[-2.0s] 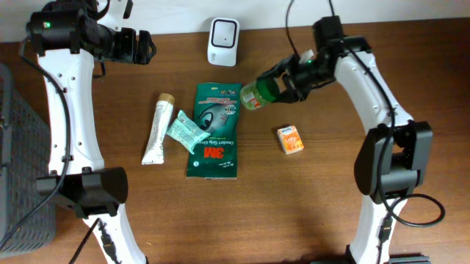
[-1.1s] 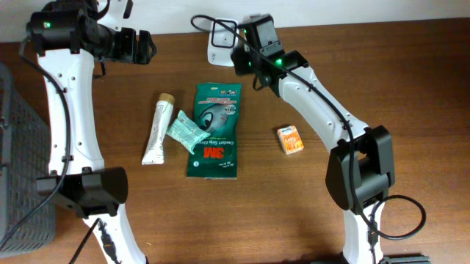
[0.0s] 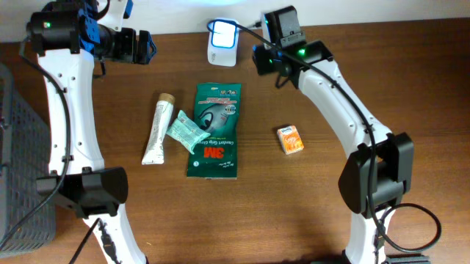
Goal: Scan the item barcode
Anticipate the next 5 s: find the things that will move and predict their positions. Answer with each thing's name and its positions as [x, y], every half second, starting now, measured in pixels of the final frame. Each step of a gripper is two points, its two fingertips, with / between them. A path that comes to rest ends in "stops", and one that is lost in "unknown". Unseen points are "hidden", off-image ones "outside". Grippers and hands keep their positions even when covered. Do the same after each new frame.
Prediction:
jar with green lid: hidden [328, 101] [355, 112] [358, 114] [358, 114] [358, 114] [358, 114] [358, 114] hidden hidden hidden
small orange pack: [290, 139] [290, 139] [290, 139] hidden [288, 132] [285, 120] [288, 110] [279, 102] [277, 109] [275, 115] [275, 118]
robot's right gripper: [259, 60]/[274, 56] [347, 106]/[362, 110] [320, 81]/[351, 91] [275, 163]/[275, 163] [296, 116]/[296, 116] [282, 135]/[282, 135] [297, 115]/[297, 115] [286, 99]/[286, 99] [273, 111]/[281, 115] [280, 123]/[280, 123] [275, 125]/[288, 125]

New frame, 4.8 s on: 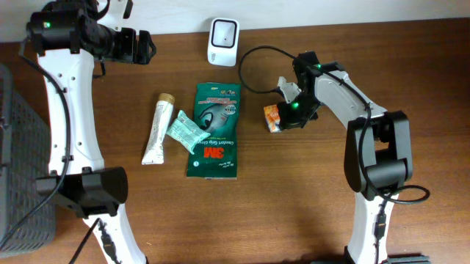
small orange pack: [274, 118] [276, 119] [273, 112] [274, 86] [280, 66] [257, 50] [236, 12] hidden [246, 28] [289, 81] [322, 122]
robot's right gripper: [281, 127]/[282, 127] [276, 126]/[286, 129] [276, 125]/[276, 126] [282, 89]/[282, 89] [287, 83]/[287, 83] [268, 101]/[268, 101] [241, 25]/[241, 25] [234, 35]/[234, 35] [267, 39]/[267, 39] [314, 115]/[317, 115] [250, 101]/[277, 108]

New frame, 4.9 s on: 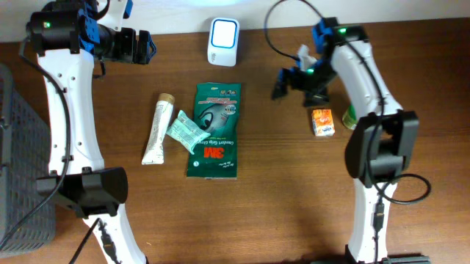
green 3M glove package: [214, 131] [213, 131] [207, 134] [252, 125] [274, 132] [267, 142] [267, 142] [263, 142] [257, 142] [255, 147] [256, 154]
small teal packet: [187, 132] [187, 134] [182, 140] [182, 146] stops
robot's left gripper: [112, 47]/[152, 50] [112, 47]/[152, 50] [112, 47]/[152, 50] [112, 47]/[152, 50] [112, 47]/[152, 50] [115, 47]/[153, 50] [208, 82]/[208, 82] [233, 119]/[233, 119] [234, 119]/[234, 119] [237, 123]/[237, 123] [238, 122]/[238, 122]
robot's right gripper: [273, 97]/[300, 104] [212, 117]/[233, 123] [204, 121]/[218, 126] [235, 117]/[236, 117] [235, 140]/[249, 130] [281, 131]/[300, 129] [275, 134]/[290, 136] [273, 139]/[287, 143] [247, 139]/[247, 139] [253, 136]/[270, 146] [274, 144]/[301, 148]

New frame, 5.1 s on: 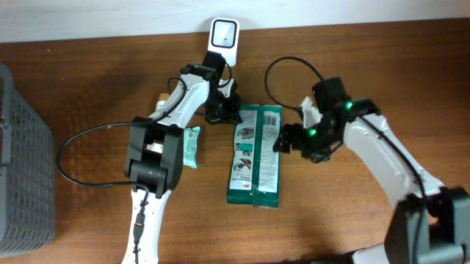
green 3M glove package: [256, 155] [245, 160] [269, 147] [264, 154] [270, 120] [269, 48] [265, 36] [264, 39] hidden [335, 132] [328, 138]
robot's left gripper: [238, 122]/[238, 122] [238, 122]/[238, 122] [237, 129]/[237, 129] [234, 131]/[234, 131] [136, 69]/[139, 68] [112, 75]/[140, 67] [117, 76]/[145, 68] [118, 75]/[146, 68] [126, 73]/[154, 66] [132, 71]/[162, 65] [124, 71]/[159, 65]
robot's right gripper: [276, 150]/[302, 156] [246, 158]/[260, 170] [273, 137]/[273, 138] [267, 145]/[267, 145] [271, 111]/[272, 111] [265, 27]/[265, 27] [250, 47]/[250, 47] [254, 36]/[254, 36] [265, 42]/[265, 42] [330, 114]/[331, 114] [291, 103]/[310, 106]

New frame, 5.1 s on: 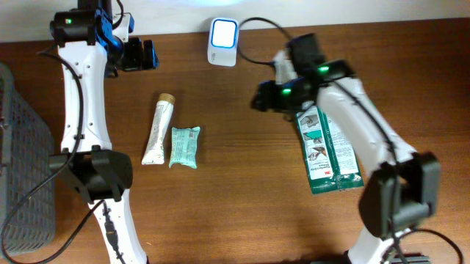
small teal packet: [184, 147] [184, 148] [214, 159] [222, 161] [216, 159] [215, 160] [226, 135] [239, 61] [231, 6] [234, 9] [262, 69]
robot's left gripper: [118, 69]/[154, 64] [103, 67]/[139, 60] stops
robot's right gripper: [254, 106]/[272, 108] [177, 153]/[194, 154] [224, 161]/[234, 148] [205, 196]/[213, 191] [225, 150]/[237, 146] [214, 152]/[224, 147] [232, 138]/[232, 138] [263, 77]/[263, 77] outside [232, 7]/[232, 7] [255, 25]/[255, 24]

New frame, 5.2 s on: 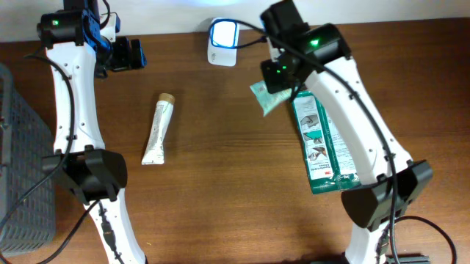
small teal packet: [273, 93] [290, 103] [306, 112] [322, 122] stops
white tube with gold cap: [159, 130] [158, 131] [158, 131] [158, 132] [193, 106] [228, 81] [248, 61] [245, 49] [241, 37] [244, 31] [289, 129]
robot's left gripper: [105, 69]/[142, 63] [105, 69]/[141, 63] [47, 60]/[87, 48] [49, 64]/[89, 51] [54, 68]/[93, 56] stops
robot's right gripper: [280, 78]/[280, 78] [322, 110]/[337, 112] [177, 106]/[194, 105] [159, 138]/[160, 138] [199, 133]/[201, 132] [196, 137]/[196, 137] [262, 65]/[262, 65] [245, 23]/[245, 23] [249, 37]/[249, 36] [257, 42]/[258, 42] [293, 144]/[294, 144]

